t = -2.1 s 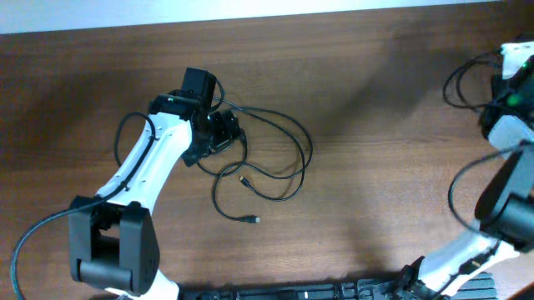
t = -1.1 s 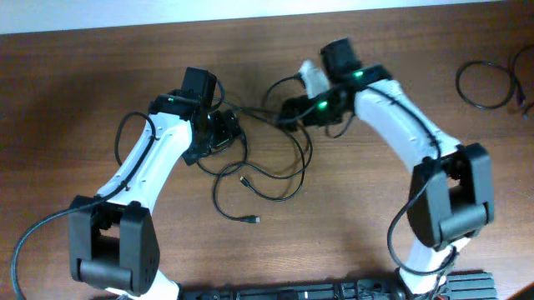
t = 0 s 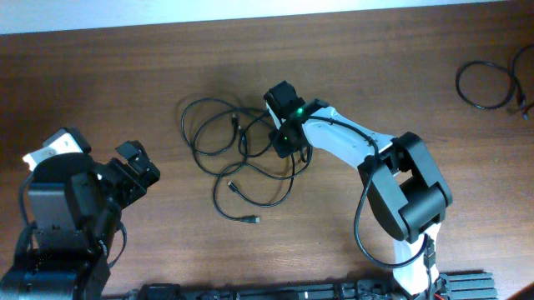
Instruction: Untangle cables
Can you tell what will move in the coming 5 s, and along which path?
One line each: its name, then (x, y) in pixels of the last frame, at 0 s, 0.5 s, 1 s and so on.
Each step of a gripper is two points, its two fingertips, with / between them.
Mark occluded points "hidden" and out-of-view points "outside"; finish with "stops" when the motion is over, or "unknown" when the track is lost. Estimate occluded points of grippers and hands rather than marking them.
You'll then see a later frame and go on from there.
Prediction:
black cable: (238, 150) (255, 29) (235, 35) (233, 44) (325, 63) (371, 112) (335, 150) (335, 150) (335, 150) (334, 151) (328, 159)
long black cable: (249, 156) (253, 144) (265, 142) (268, 138) stops
robot's right gripper: (285, 143)/(286, 143) outside (281, 25)/(281, 24) outside outside (409, 101)/(410, 101) (342, 111)/(372, 110) (352, 140)/(368, 147) (344, 135)/(366, 144) (360, 114)/(395, 125) (346, 147)/(347, 147)

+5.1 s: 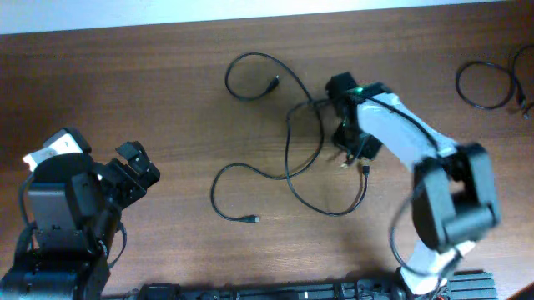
black cable: (327, 160) (333, 195) (324, 197) (306, 179) (381, 65) (406, 55) (407, 67) stops
long black cable: (265, 135) (265, 135) (265, 135) (265, 135) (265, 135) (265, 135) (265, 135) (265, 135) (265, 135) (268, 138) (281, 148)
robot's right gripper: (358, 153)/(358, 153) (375, 216)/(382, 220) (345, 207)/(374, 223) (347, 192)/(347, 192) (438, 41)/(439, 41) (432, 76)/(463, 97) (404, 80)/(443, 99) (304, 97)/(343, 99) (283, 62)/(316, 42) (243, 102)/(256, 79) (281, 152)/(282, 150)

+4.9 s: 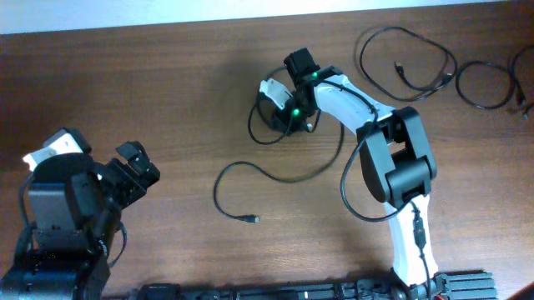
long black cable: (279, 148) (292, 148) (296, 151) (307, 152) (410, 153) (455, 204) (457, 179) (469, 172) stops
robot's right gripper: (271, 126)/(271, 126) (258, 187)/(272, 155) (281, 158)/(296, 140) (293, 161)/(293, 161) (386, 121)/(386, 121) (488, 173)/(488, 173) (491, 152)/(490, 153) (527, 90)/(525, 114) outside/(473, 11) (481, 80)/(515, 85) outside

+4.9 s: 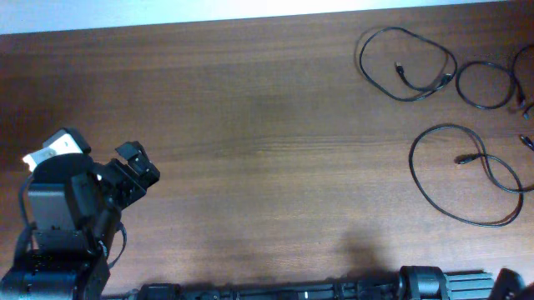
robot's left gripper: (94, 178)/(139, 147) (94, 180)/(140, 148) (95, 180)/(140, 149) (94, 180)/(140, 149) (94, 180)/(140, 149) (94, 180)/(140, 149) (86, 222)/(133, 191) (93, 255)/(135, 234) (138, 176)/(182, 172) (145, 176)/(191, 178) (146, 177)/(191, 178)
robot's right gripper: (511, 263)/outside outside (459, 184)/(507, 188) (406, 153)/(443, 162) (395, 158)/(437, 163) (389, 160)/(434, 161) stops

